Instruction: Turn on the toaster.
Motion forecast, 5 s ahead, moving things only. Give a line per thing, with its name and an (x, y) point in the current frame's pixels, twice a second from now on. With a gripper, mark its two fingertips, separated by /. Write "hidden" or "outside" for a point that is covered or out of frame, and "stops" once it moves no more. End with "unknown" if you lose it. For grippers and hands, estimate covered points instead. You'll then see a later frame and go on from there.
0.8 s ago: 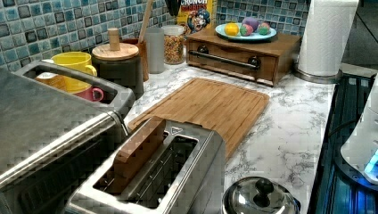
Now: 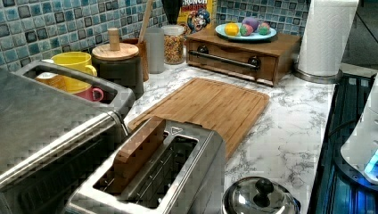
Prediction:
brown bread slice: (139, 158) (139, 158) (139, 158) (139, 158) (139, 158) (139, 158) (139, 158) (139, 160) (138, 168) (137, 175) (135, 181)
black robot gripper: (172, 16)/(176, 16) (173, 45)/(176, 43) (172, 64)/(175, 63) (190, 74)/(192, 72) (189, 86)/(191, 85) (191, 99)/(193, 97) (193, 111)/(195, 109) (192, 126)/(195, 123) (191, 137)/(193, 135) (191, 147)/(193, 145) (188, 156)/(191, 154)

